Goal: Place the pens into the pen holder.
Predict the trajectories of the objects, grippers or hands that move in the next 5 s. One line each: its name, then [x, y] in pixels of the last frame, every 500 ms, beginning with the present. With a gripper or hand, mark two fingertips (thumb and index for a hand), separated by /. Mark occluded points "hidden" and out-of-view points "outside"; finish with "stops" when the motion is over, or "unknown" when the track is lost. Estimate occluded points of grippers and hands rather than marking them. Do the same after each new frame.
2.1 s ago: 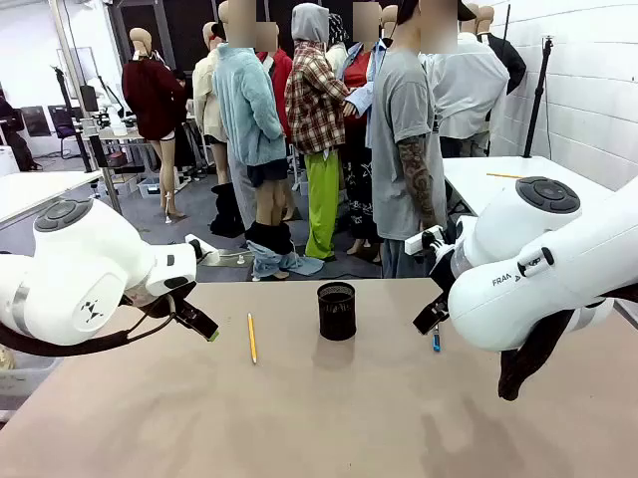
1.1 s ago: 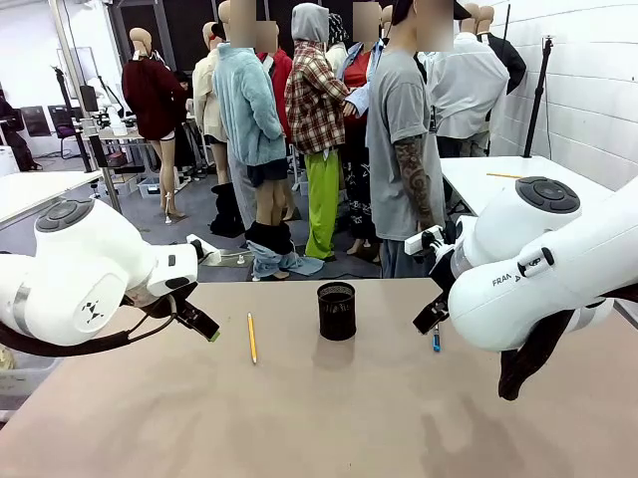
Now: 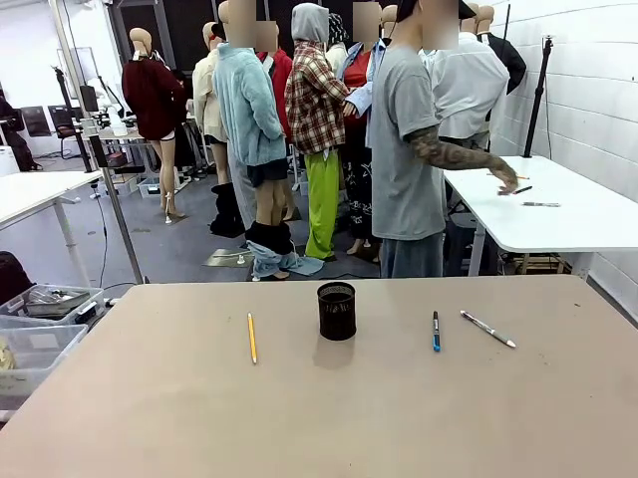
silver and white pen: [488, 330] [488, 330] [488, 330] [488, 330] [488, 330] [488, 330] [488, 330] [488, 329] [488, 329] [489, 326] [456, 283]
light grey pen: [541, 204] [541, 204] hidden [513, 176] [497, 154] [490, 145] [493, 145] [496, 146] [493, 149] [492, 151] hidden
hand on the left: [514, 185]/[512, 193] [539, 200]/[543, 204] [540, 201]/[545, 205] [518, 180]/[524, 183] [497, 152]/[502, 156] [489, 144]/[495, 150] [493, 146]/[499, 153] [495, 147]/[502, 156] [490, 147]/[497, 156] [489, 149]/[495, 156] [480, 144]/[487, 151]
hand on the right: outside outside outside [480, 162]/[486, 169] [481, 146]/[488, 153] [480, 141]/[488, 148] [482, 141]/[492, 149] [484, 145]/[495, 153] [479, 153]/[488, 163] [482, 162]/[489, 172] outside
robot's right gripper: outside outside/[588, 195] [549, 260]/[514, 287] [542, 267]/[509, 293] [516, 279]/[488, 305] [498, 286]/[476, 309] [494, 304]/[474, 325] [496, 312]/[477, 329] [486, 322]/[478, 329] [482, 325]/[479, 327] [451, 280]/[450, 283]

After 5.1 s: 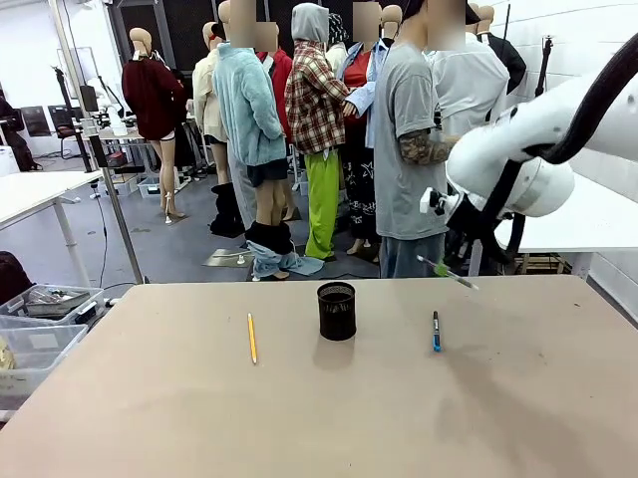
silver and white pen: [448, 273] [382, 254] [343, 255] [339, 265] [334, 274] [330, 284] [329, 303] stops
hand on the left: [478, 142]/[485, 149] [466, 152]/[473, 159] [461, 162]/[468, 169] [479, 171]/[482, 178] [497, 180]/[496, 187] [515, 188]/[510, 196] [496, 174]/[497, 182] [478, 153]/[483, 161] [470, 147]/[477, 154] [469, 148]/[476, 155] [460, 150]/[467, 157]
robot's right gripper: [436, 269]/[436, 272] [372, 253]/[373, 257] [337, 249]/[339, 253] [322, 257]/[323, 260] [321, 264]/[322, 267] [323, 275]/[324, 278] [332, 261]/[338, 273] [399, 240]/[401, 258] [438, 260]/[431, 277] [459, 286]/[440, 296] [458, 303]/[432, 311]

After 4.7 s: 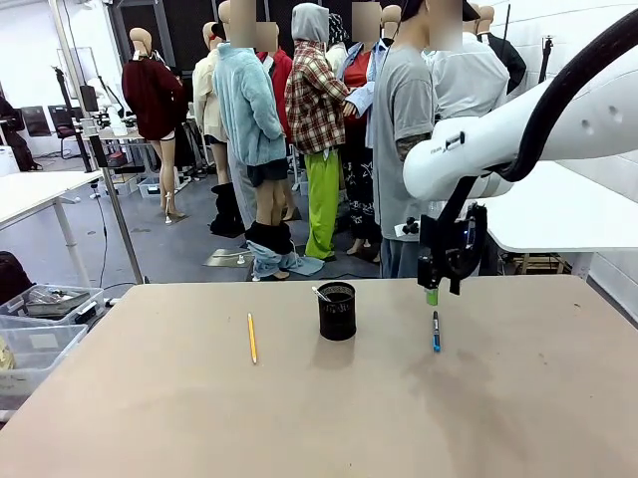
blue and black pen: [436, 332] [436, 332] [436, 332] [437, 331] [436, 327] [429, 319] [401, 304] [393, 297] [395, 286] [438, 267] [563, 274]
orange pencil: hidden hidden hidden [378, 157] [340, 163] [334, 161] [292, 171] [272, 182] [282, 191] [307, 212] [326, 264]
light grey pen: hidden hidden hidden [373, 157] [337, 166] [335, 170] [295, 181] [276, 193] [286, 203] [314, 229] [331, 275]
black pen with red end: hidden hidden hidden hidden hidden hidden hidden hidden [291, 208] [317, 239] [331, 284]
hand on the left: [469, 148]/[476, 155] [454, 151]/[461, 157] [422, 151]/[429, 159] [381, 153]/[389, 163] [346, 157]/[354, 167] [340, 156]/[346, 167] [299, 167]/[305, 179] [279, 177]/[285, 191] [287, 185]/[296, 200] [316, 209]/[323, 225] [337, 245]/[331, 262]
hand on the right: outside [476, 144]/[484, 142] outside outside outside outside [394, 277]/[400, 287] [392, 277]/[398, 287] [397, 277]/[403, 287] [416, 276]/[422, 285] [421, 274]/[427, 284]
robot's right gripper: [456, 295]/[433, 304] [460, 312]/[432, 321] [454, 326]/[424, 333] [445, 330]/[431, 334] [441, 330]/[437, 331] [427, 317]/[425, 319] [391, 300]/[390, 303] [397, 299]/[398, 302] [389, 289]/[391, 292] [440, 255]/[442, 258] [610, 255]/[610, 258]

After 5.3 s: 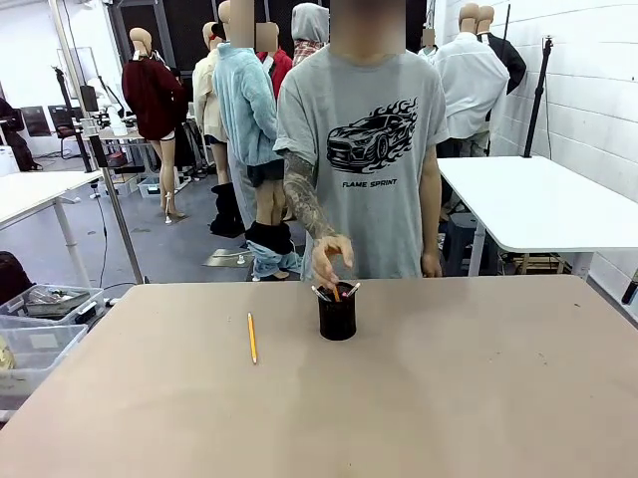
blue and black pen: [636, 278] [573, 249] [458, 220] [376, 216] [341, 241] [333, 260] [332, 268] hidden hidden hidden hidden
orange pencil: [337, 296] [325, 298] [325, 298] [325, 298] [325, 298] [325, 296] [324, 292] [326, 299] stops
hand on the left: [350, 266]/[335, 285] [245, 246]/[227, 250] [268, 284]/[261, 293] [270, 283]/[265, 293] [274, 281]/[269, 292] [285, 278]/[280, 289] [303, 275]/[298, 286] stops
hand on the right: [424, 273]/[431, 283] [415, 275]/[422, 285] [392, 278]/[399, 288] [384, 275]/[391, 286] [385, 276]/[392, 286] [396, 276]/[403, 286] [407, 277]/[413, 287] stops
robot's right gripper: [636, 271]/[636, 274] [563, 248]/[562, 251] [458, 220]/[457, 223] [375, 217]/[373, 219] [339, 242]/[339, 244] [332, 256]/[331, 258] [329, 269]/[328, 271] [327, 272]/[326, 279] [353, 254]/[350, 269] [445, 235]/[434, 258] [567, 275]/[541, 296]

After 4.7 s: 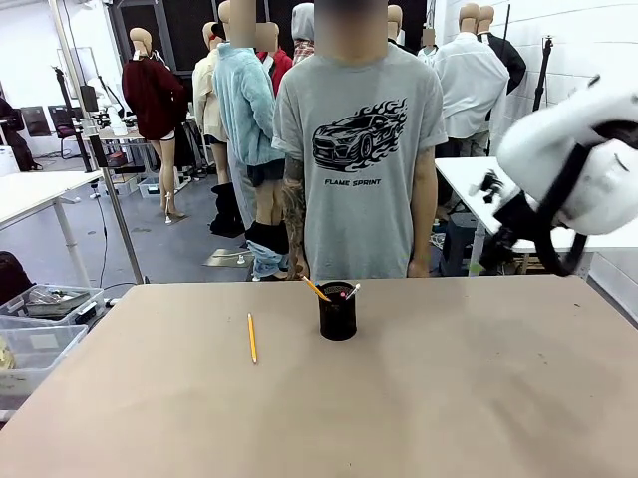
robot's left gripper: outside outside outside [147, 248]/[104, 245] [177, 256]/[133, 259] [201, 285]/[157, 287] [254, 321]/[212, 327] [260, 327]/[219, 333] [264, 328]/[225, 335] [264, 331]/[230, 337] [254, 336]/[238, 338]
robot's right gripper: [483, 245]/[467, 268] [618, 278]/[583, 297] [632, 270]/[592, 284] stops

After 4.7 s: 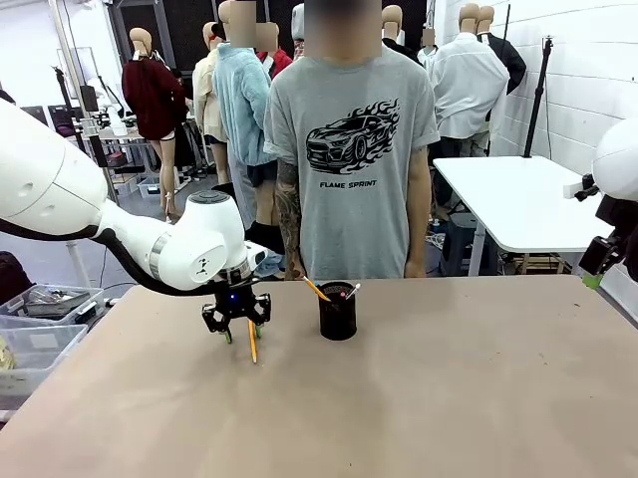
yellow pencil: [252, 339] [250, 333] [247, 328] [242, 321] [233, 313] [252, 283] [281, 260] [303, 238] [306, 238] [320, 235] [339, 241]
robot's left gripper: [260, 335]/[233, 340] [250, 337]/[241, 338] [248, 338]/[245, 338] [248, 308]/[245, 309] [239, 308]/[237, 309] [259, 267]/[257, 267] [285, 255]/[284, 254] [307, 235]/[306, 234] [310, 234]/[310, 234] [320, 232]/[321, 231] [344, 237]/[345, 236]

